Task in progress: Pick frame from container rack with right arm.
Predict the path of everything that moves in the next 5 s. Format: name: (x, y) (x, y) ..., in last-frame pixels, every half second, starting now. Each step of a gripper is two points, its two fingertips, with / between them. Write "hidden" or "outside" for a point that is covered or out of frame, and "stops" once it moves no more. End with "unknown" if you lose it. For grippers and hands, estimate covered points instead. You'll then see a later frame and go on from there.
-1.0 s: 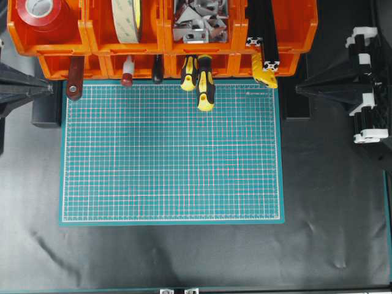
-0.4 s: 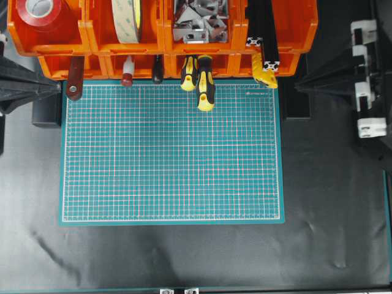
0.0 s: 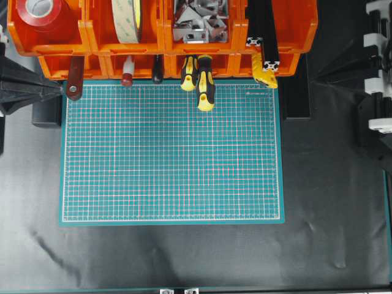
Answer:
long black aluminium frame: (269, 32) (269, 32) (269, 32) (269, 32) (269, 32) (269, 32) (270, 32) (273, 34) (264, 61) (240, 120) (218, 166)
robot's right gripper: (316, 84)/(316, 76) (292, 68)/(292, 61) (297, 74)/(299, 67) (291, 93)/(301, 57) (277, 95)/(285, 66) (267, 74)/(274, 45) (260, 60)/(267, 29) (262, 53)/(265, 40) (279, 68)/(283, 56) (266, 150)/(274, 144) (239, 206)/(233, 203)

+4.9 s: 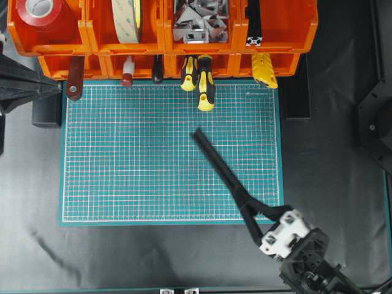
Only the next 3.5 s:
long black aluminium frame: (221, 166) (207, 165) (194, 163) (187, 163) (188, 166) (190, 169) stops
robot's left gripper: (52, 75)/(52, 80) (53, 75)/(53, 81) (53, 75)/(53, 81) (52, 75)/(52, 80) (50, 74)/(50, 79) (41, 72)/(41, 77) (37, 73)/(37, 79) (29, 73)/(29, 78)
robot's right gripper: (239, 201)/(236, 198) (225, 189)/(217, 185) (203, 156)/(193, 149) (192, 175)/(181, 168) (196, 182)/(184, 172) (212, 197)/(188, 172) (221, 207)/(204, 172) (239, 192)/(229, 147)

